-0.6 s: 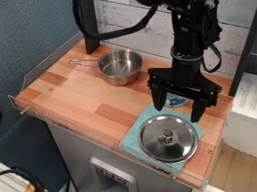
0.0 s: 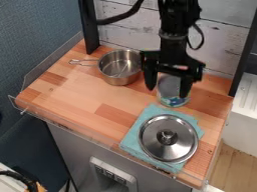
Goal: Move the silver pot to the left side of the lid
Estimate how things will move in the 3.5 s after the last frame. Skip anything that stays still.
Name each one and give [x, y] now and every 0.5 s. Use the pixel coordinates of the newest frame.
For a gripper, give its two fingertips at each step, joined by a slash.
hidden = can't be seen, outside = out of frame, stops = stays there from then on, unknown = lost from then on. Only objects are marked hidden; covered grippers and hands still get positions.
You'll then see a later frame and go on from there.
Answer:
silver pot: [119, 67] [119, 67] [119, 67] [117, 69] [112, 71] [103, 82] [96, 97] [92, 102]
black robot gripper: [151, 90]/[183, 98] [137, 79]/[166, 86] [124, 69]/[149, 73] [127, 75]/[141, 77] [132, 76]/[136, 77] [124, 87]/[128, 88] [116, 108]/[121, 110] [112, 119]/[117, 121]

